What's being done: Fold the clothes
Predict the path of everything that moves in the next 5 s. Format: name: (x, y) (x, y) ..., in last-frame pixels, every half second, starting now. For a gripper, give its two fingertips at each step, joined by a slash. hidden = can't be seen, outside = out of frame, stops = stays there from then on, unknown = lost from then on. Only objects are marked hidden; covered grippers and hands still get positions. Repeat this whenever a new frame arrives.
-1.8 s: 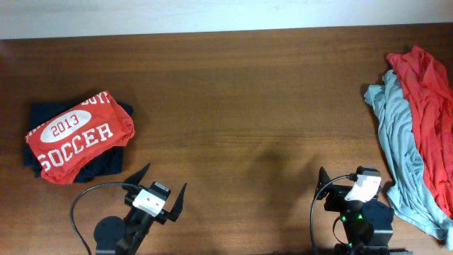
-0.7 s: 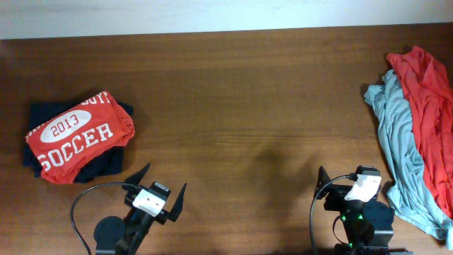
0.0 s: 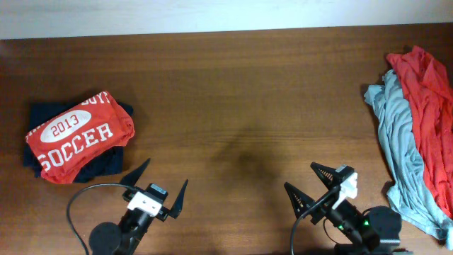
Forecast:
plain red t-shirt: (433, 124) (433, 124) (433, 124) (433, 124) (433, 124) (433, 124) (433, 124) (433, 124) (433, 124) (433, 124) (431, 107)
robot's left gripper: (149, 161)/(185, 181) (136, 131)/(176, 149) (150, 101)/(185, 115) (149, 102)/(184, 114) (149, 102)/(184, 114) (148, 101)/(184, 113) (148, 100)/(184, 112) (148, 100)/(184, 112) (148, 100)/(184, 112) (148, 100)/(184, 112) (149, 94)/(184, 106)
robot's right gripper: (288, 183)/(313, 164) (302, 170)/(332, 156) (299, 151)/(326, 152) (392, 123)/(422, 151) outside outside outside outside outside outside outside

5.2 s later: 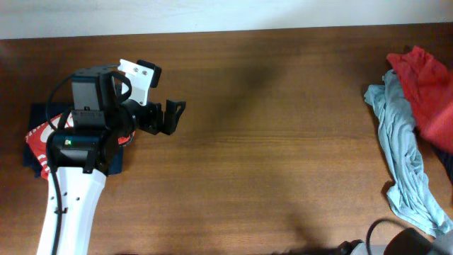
plain red t-shirt: (430, 96) (352, 51) (221, 120) (243, 111) (264, 101) (294, 98) (318, 102) (314, 108) (311, 81) (299, 84) (287, 92)
light blue shirt: (402, 152) (401, 152) (393, 147) stops
robot's left gripper: (149, 91)/(184, 104) (142, 86)/(180, 98) (122, 80)/(164, 89) (132, 87)/(172, 97) (178, 90)/(213, 114) (183, 88)/(217, 114) (183, 86)/(217, 112) (224, 98)/(252, 130) (248, 106)/(272, 138) (270, 113)/(290, 146) (277, 98)/(291, 116)

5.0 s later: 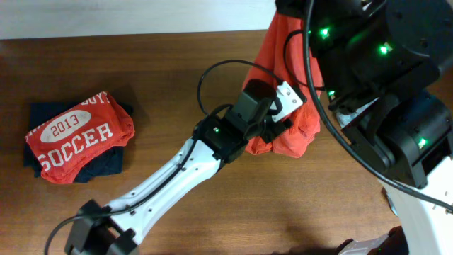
plain red t-shirt: (287, 92) (294, 96) (302, 100) (308, 103) (306, 103) (306, 101) (304, 101) (296, 99) (286, 86) (281, 75) (283, 68)
robot's left gripper: (277, 98)/(291, 116) (236, 74)/(237, 75) (214, 68)/(237, 84) (252, 92)/(271, 113) (277, 108)/(293, 131) (285, 109)/(296, 126) (291, 120)/(292, 122) (264, 109)/(264, 109) (190, 49)/(190, 49) (164, 24)/(164, 24) (153, 28)/(153, 28)
robot's right gripper: outside outside outside outside outside outside outside outside outside (396, 1)/(397, 1) (417, 15)/(418, 15)

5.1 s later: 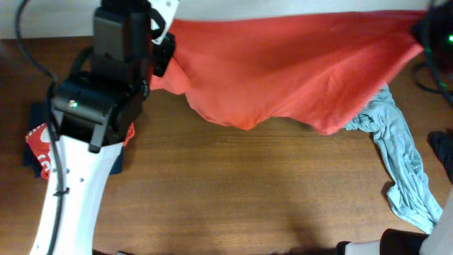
plain red t-shirt: (283, 67) (272, 70) (246, 99) (248, 131) (256, 144) (262, 150) stops
robot's left gripper: (147, 25)/(147, 25) outside (79, 45)/(79, 45) (62, 68)/(62, 68) (140, 19)/(153, 24) (103, 12)/(138, 23) (169, 68)/(175, 71) (191, 71)/(203, 80) (195, 65)/(211, 77) (203, 72)/(203, 72) (188, 62)/(211, 80)
robot's right gripper: (433, 19)/(433, 19) (434, 30)/(434, 31) (448, 59)/(449, 59) (451, 96)/(451, 96) (415, 54)/(429, 64) (405, 49)/(433, 67) (364, 68)/(364, 68) (346, 74)/(348, 75) (336, 76)/(349, 80) stops

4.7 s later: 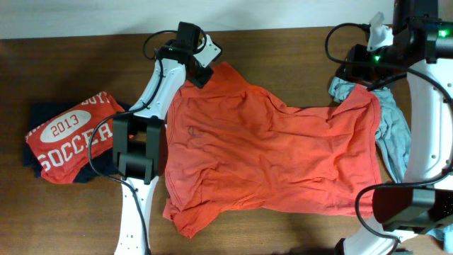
plain red t-shirt: (262, 150) (262, 150) (261, 147) (261, 146) (261, 146) (261, 146) (254, 144) (246, 143) stops
light blue shirt: (393, 147) (393, 147) (393, 147) (393, 147) (393, 147) (393, 147) (393, 147) (393, 147) (398, 148) (411, 156) (421, 163)
robot's left gripper: (196, 68)/(206, 76) (196, 69)/(206, 77) (206, 40)/(206, 40) (201, 35)/(224, 53) (189, 76)/(189, 76) (187, 95)/(187, 95) (141, 104)/(141, 104) (136, 105)/(136, 105) (136, 105)/(136, 105) (136, 105)/(136, 105) (133, 95)/(135, 95)
robot's right gripper: (336, 74)/(349, 78) (336, 73)/(349, 76) (336, 73)/(349, 76) (336, 75)/(349, 78) (336, 74)/(349, 78) (336, 74)/(349, 78) (336, 76)/(351, 80) (355, 91)/(363, 93) (376, 116)/(376, 116) (407, 141)/(407, 141) (404, 95)/(413, 108)

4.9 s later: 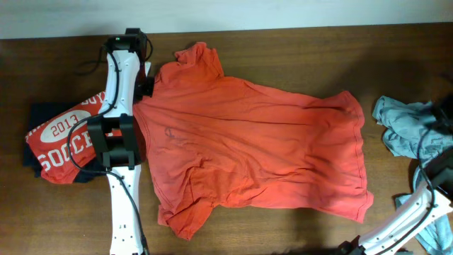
plain red t-shirt: (246, 142) (245, 142) (245, 142) (245, 141) (246, 139) (246, 138) (245, 134) (243, 130) stops
robot's left gripper: (135, 99)/(135, 99) (134, 82)/(144, 83) (151, 81)/(160, 82) (150, 82)/(160, 83) (152, 83)/(164, 85) (182, 83)/(182, 84) (194, 91)/(194, 91) (187, 65)/(187, 65) (138, 23)/(156, 27) (89, 32)/(124, 41) (119, 109)/(144, 114)
robot's right gripper: (414, 111)/(422, 122) (351, 72)/(367, 79) (332, 98)/(332, 98) (335, 77)/(335, 77) (342, 68)/(344, 70) (331, 98)/(332, 99) (316, 107)/(316, 107) (319, 86)/(319, 86) (353, 50)/(363, 53) (415, 63)/(438, 68) (388, 158)/(419, 171)

